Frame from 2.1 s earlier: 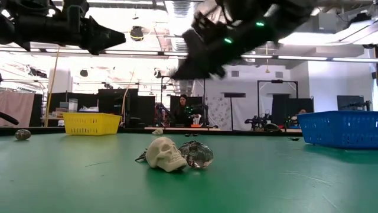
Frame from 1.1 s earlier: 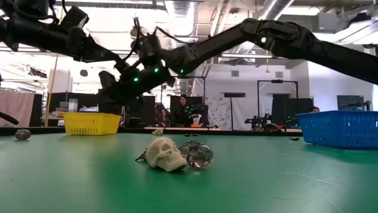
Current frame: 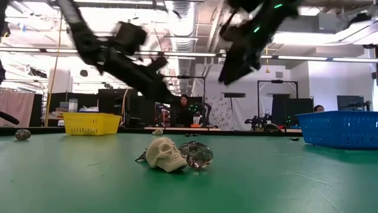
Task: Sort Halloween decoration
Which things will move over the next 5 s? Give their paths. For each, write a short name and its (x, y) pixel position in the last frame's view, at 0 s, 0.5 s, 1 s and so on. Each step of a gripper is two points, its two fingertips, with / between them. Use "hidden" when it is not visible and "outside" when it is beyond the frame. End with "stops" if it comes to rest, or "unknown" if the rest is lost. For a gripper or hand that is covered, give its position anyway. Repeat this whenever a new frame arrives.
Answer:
black toy spider: (188, 135) (188, 135) (188, 135) (188, 134) (190, 123) (249, 90) (324, 69) hidden hidden hidden hidden
robot's left gripper: (177, 103)/(179, 103) (189, 130)/(195, 131) (185, 135)/(191, 136) (186, 137)/(189, 137) (195, 124)/(196, 124) (244, 75)/(244, 74) (332, 69)/(333, 67) (331, 99)/(340, 96) (204, 88)/(204, 90) (172, 46)/(169, 43) (160, 42)/(155, 39)
robot's right gripper: (219, 82)/(225, 85) (241, 80)/(245, 83) (241, 80)/(244, 81) (241, 79)/(244, 80) (239, 77)/(243, 79) (245, 61)/(248, 64) (272, 5)/(274, 14) outside/(278, 8) (288, 16)/(287, 24) outside/(375, 74) outside

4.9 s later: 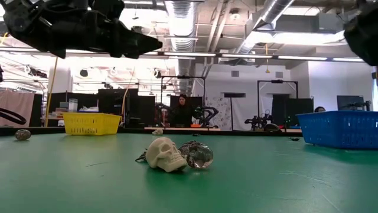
robot's left gripper: (160, 42)/(156, 39) (159, 41)/(154, 37) (159, 41)/(154, 37) (159, 41)/(154, 37) (157, 38)/(151, 34) (116, 59)/(106, 54) (104, 8)/outside (100, 10)/(96, 0) (105, 27)/(100, 18) (116, 46)/(111, 37) (61, 49)/(44, 35)
robot's right gripper: outside outside outside outside (306, 90)/(302, 98) (61, 18)/(70, 30) outside outside (72, 28)/(75, 43) outside/(201, 7) outside

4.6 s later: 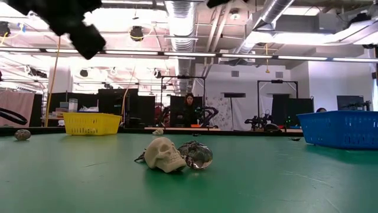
robot's left gripper: (105, 45)/(96, 34) (52, 60)/(34, 47) (2, 110)/outside outside outside outside outside outside outside outside (99, 19)/(76, 3)
robot's right gripper: outside/(208, 8) outside/(215, 1) outside outside/(206, 1) outside/(203, 5) outside/(202, 10) outside/(202, 8) outside/(205, 1) outside stops

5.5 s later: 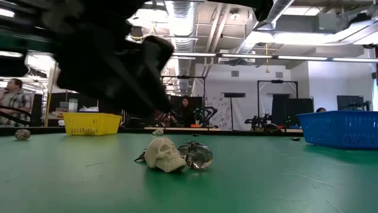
white skull: (164, 155) (164, 155) (176, 158) stops
black toy spider: (149, 157) (149, 157) (164, 160) (179, 146) (215, 112) hidden hidden hidden hidden hidden hidden
robot's left gripper: (166, 101)/(148, 103) (177, 125)/(160, 127) (178, 147)/(161, 152) (176, 148)/(175, 149) (199, 87)/(199, 87) (275, 70)/(275, 70) (330, 87)/(330, 87) (307, 92)/(314, 94) (196, 71)/(197, 72) (151, 86)/(149, 82) (202, 117)/(200, 119)

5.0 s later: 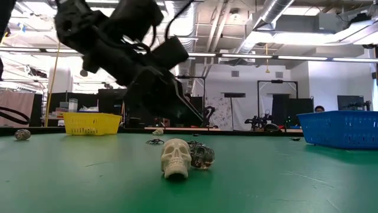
robot's left gripper: (202, 117)/(200, 119) (197, 144)/(195, 146) (205, 115)/(201, 115) (191, 138)/(187, 140) (185, 149)/(181, 152) (192, 142)/(190, 143) (207, 110)/(205, 109) (189, 122)/(195, 116) (192, 102)/(193, 102) (196, 132)/(186, 138) (196, 141)/(187, 147)

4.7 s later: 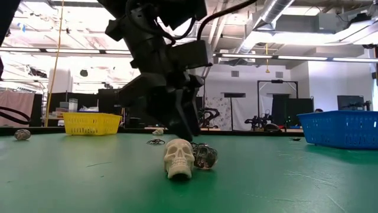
robot's left gripper: (200, 130)/(192, 137) (193, 149)/(183, 155) (193, 136)/(184, 141) (195, 128)/(187, 131) (191, 135)/(184, 138) (192, 145)/(184, 149) (200, 128)/(193, 129) (194, 141)/(186, 144) (198, 127)/(191, 128) (185, 140)/(175, 141) (178, 149)/(169, 151)

